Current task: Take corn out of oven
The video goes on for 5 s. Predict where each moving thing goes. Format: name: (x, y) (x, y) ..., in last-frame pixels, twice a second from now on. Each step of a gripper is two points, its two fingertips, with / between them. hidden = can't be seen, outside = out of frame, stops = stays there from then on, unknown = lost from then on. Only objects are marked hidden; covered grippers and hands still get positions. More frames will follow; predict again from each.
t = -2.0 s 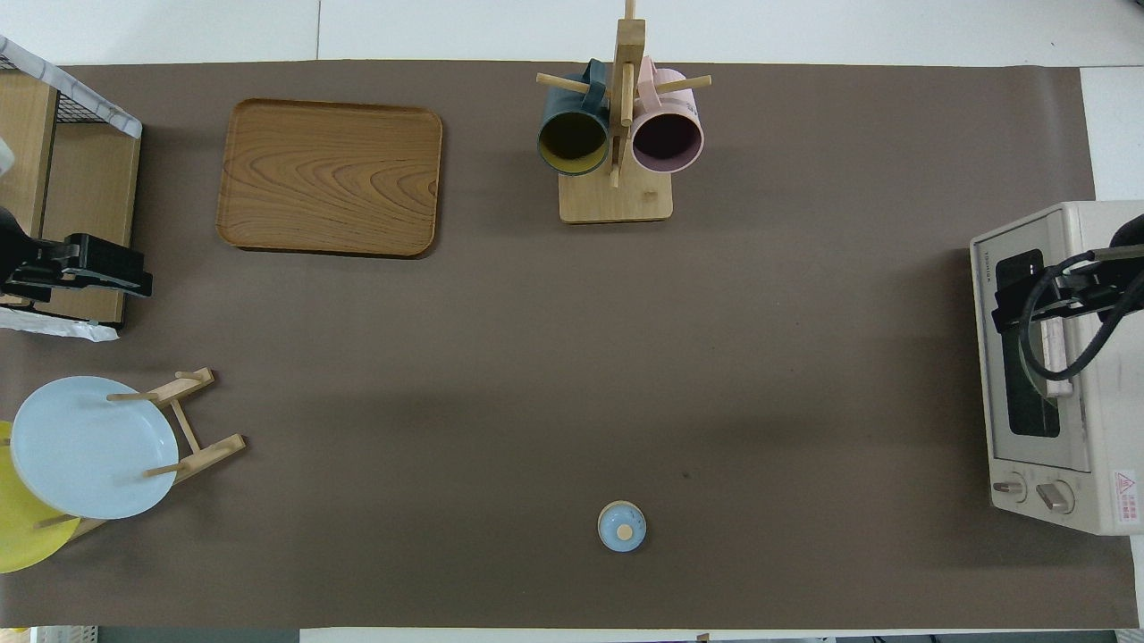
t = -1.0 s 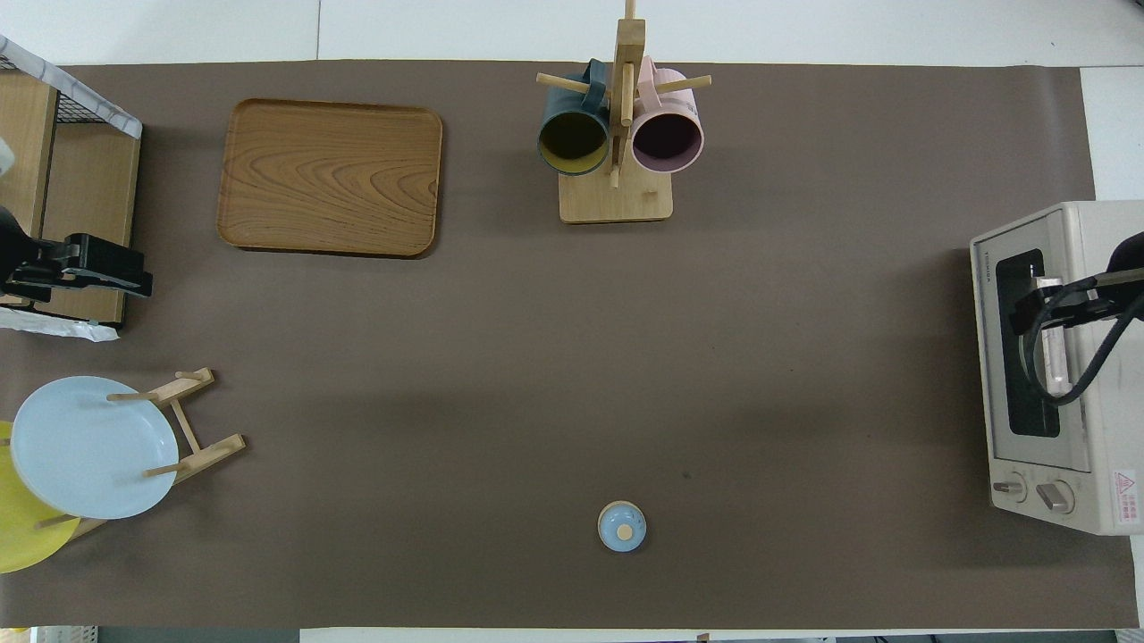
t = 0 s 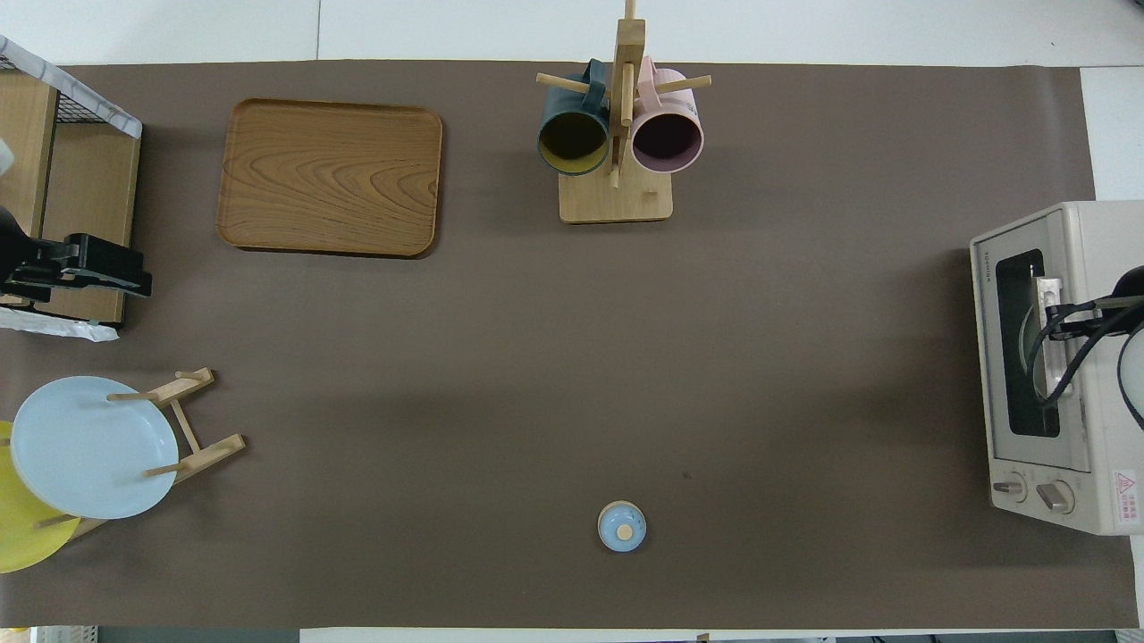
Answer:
toaster oven door: (1031, 339) (1031, 339) (1028, 340) (1009, 341) (985, 342) (954, 345) (938, 347) (932, 349) stops
light green plate: hidden hidden hidden (1069, 348) hidden hidden hidden hidden hidden (1015, 348) (1015, 348)
yellow corn cob: hidden hidden hidden (1067, 355) hidden hidden hidden hidden hidden (1005, 354) hidden
robot's right gripper: (1057, 330)/(1057, 330) (1057, 338)/(1056, 338) (1054, 338)/(1053, 338) (1014, 339)/(1013, 339) (968, 336)/(967, 336) (891, 322)/(890, 322) (871, 324)/(870, 324) (851, 327)/(851, 327) (865, 321)/(864, 321) (964, 339)/(963, 339) (965, 346)/(941, 347)

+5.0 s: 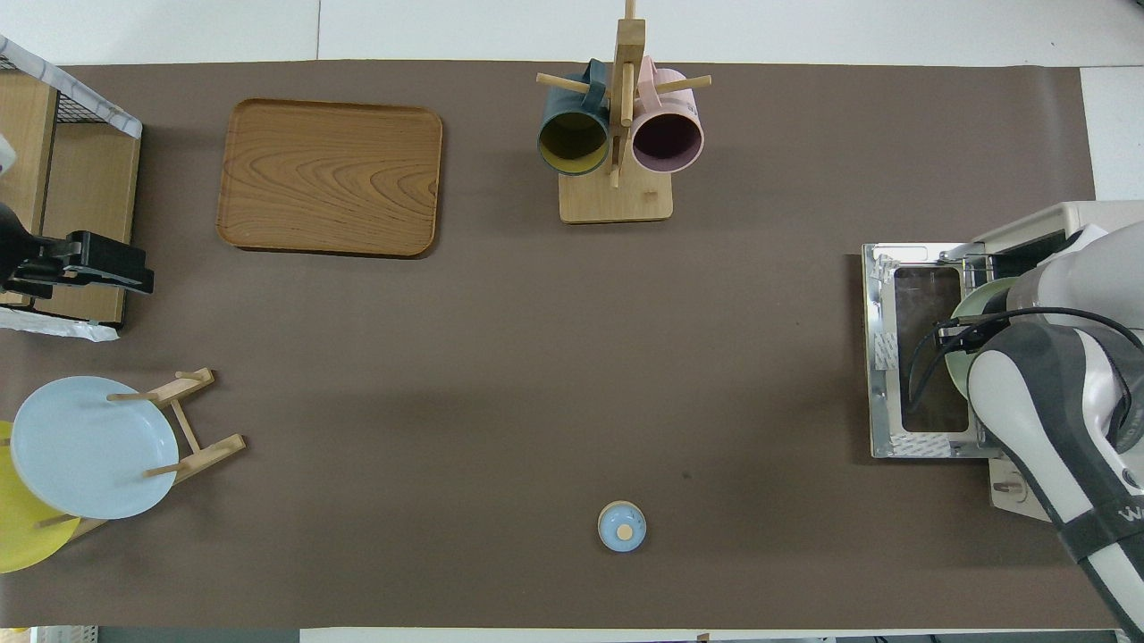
light green plate: (1015, 348) (1014, 348) (1012, 348) (1017, 348) hidden (781, 334) (636, 351) (618, 360) stops
yellow corn cob: hidden hidden hidden hidden hidden (794, 336) (647, 354) (631, 366) (622, 363) stops
robot's left gripper: (141, 279)/(45, 285) (143, 279)/(47, 285) (143, 279)/(47, 285) (142, 276)/(47, 282) (142, 275)/(46, 281) (144, 272)/(48, 278) (147, 268)/(52, 274) (148, 267)/(54, 273) (151, 265)/(58, 271) (223, 266)/(132, 265) (436, 295)/(356, 291)
robot's right gripper: (965, 346)/(941, 347) (963, 351)/(939, 352) (949, 359)/(930, 360) (952, 363)/(947, 364) (862, 342)/(859, 342) (698, 346)/(696, 346) (569, 354)/(567, 354) (554, 362)/(552, 362) (563, 343)/(539, 342) (749, 351)/(749, 351) (799, 388)/(798, 388)

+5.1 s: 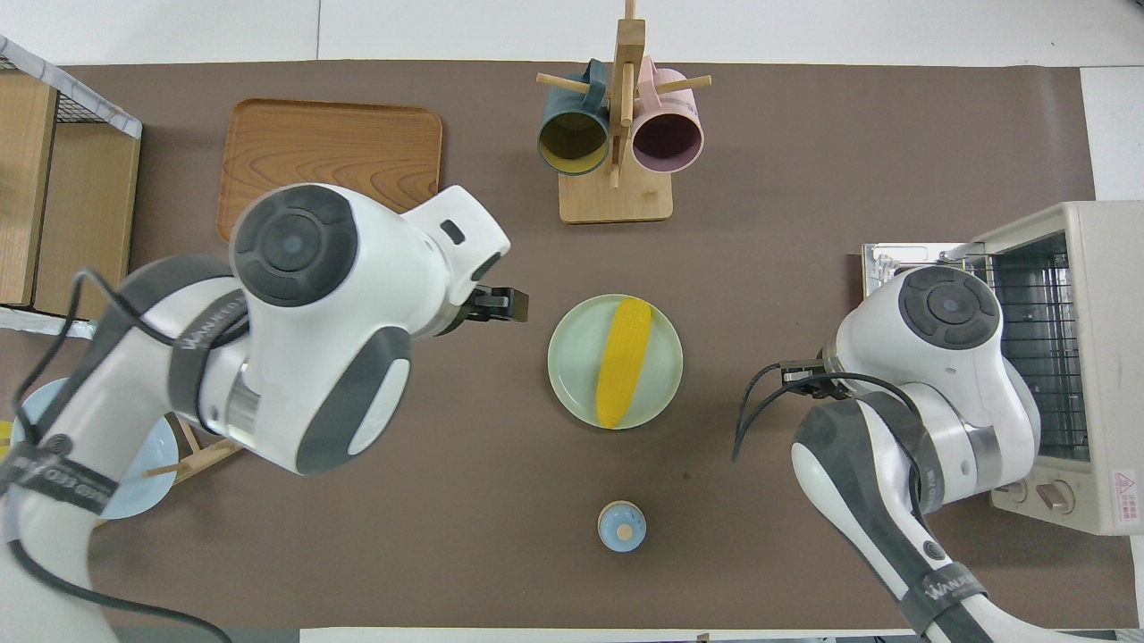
toaster oven door: (926, 350) (926, 350) (926, 350) (928, 349) (954, 346) (1005, 341) (1031, 339) stops
yellow corn cob: (622, 363) (622, 363) (622, 363) (622, 363) (614, 354) (585, 329) (437, 242) (335, 165) stops
robot's left gripper: (493, 304)/(417, 299) (624, 346)/(556, 334) (646, 364)/(583, 350) (652, 372)/(591, 357) (639, 367)/(601, 358) (610, 336)/(572, 331) (455, 240)/(415, 242) (356, 170)/(321, 174) (351, 162)/(317, 166) (356, 164)/(303, 167) (275, 143)/(206, 150)
robot's right gripper: (815, 391)/(814, 391) (835, 396)/(834, 396) (845, 400)/(844, 400) (861, 400)/(860, 400) (898, 393)/(898, 393) (1013, 371)/(1013, 372) (1074, 363)/(1073, 363) (1079, 340)/(1071, 341) (1060, 345)/(984, 348) (1075, 347)/(983, 351) (1062, 326)/(970, 332)

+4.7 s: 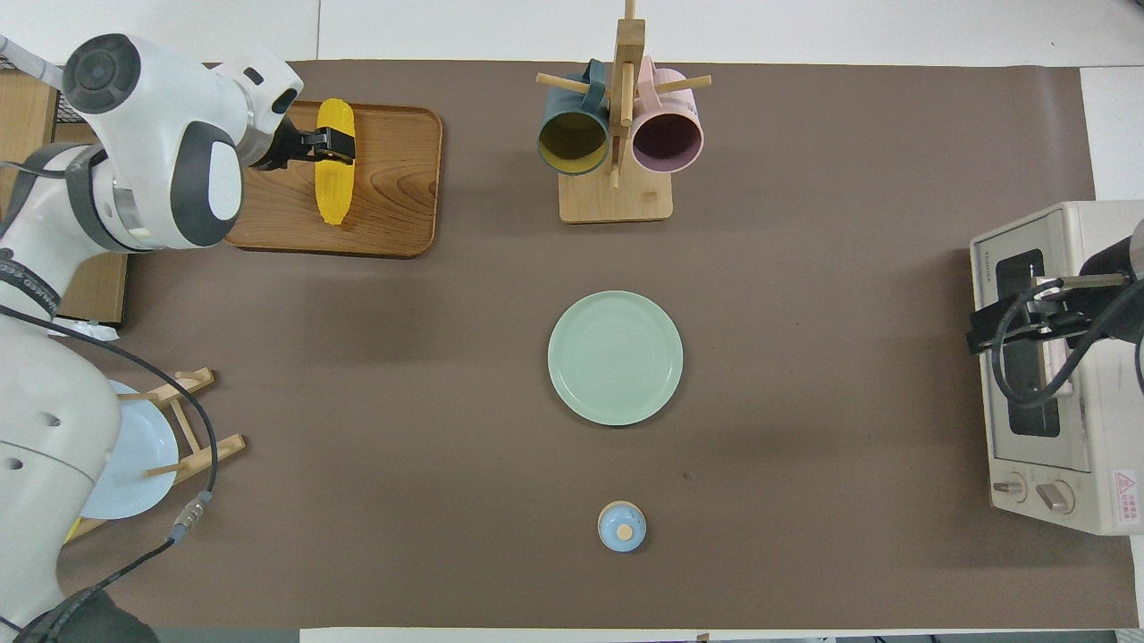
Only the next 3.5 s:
robot's left gripper: (345, 154)/(285, 158) (226, 155)/(150, 164) (139, 226)/(46, 235) (93, 277)/outside (104, 272)/(10, 286) (114, 272)/(20, 285) (110, 272)/(17, 285) (103, 275)/(4, 283)
robot's right gripper: (1069, 337)/(977, 343) (1070, 324)/(978, 329) (1077, 304)/(983, 310) (1085, 304)/(990, 309) stops

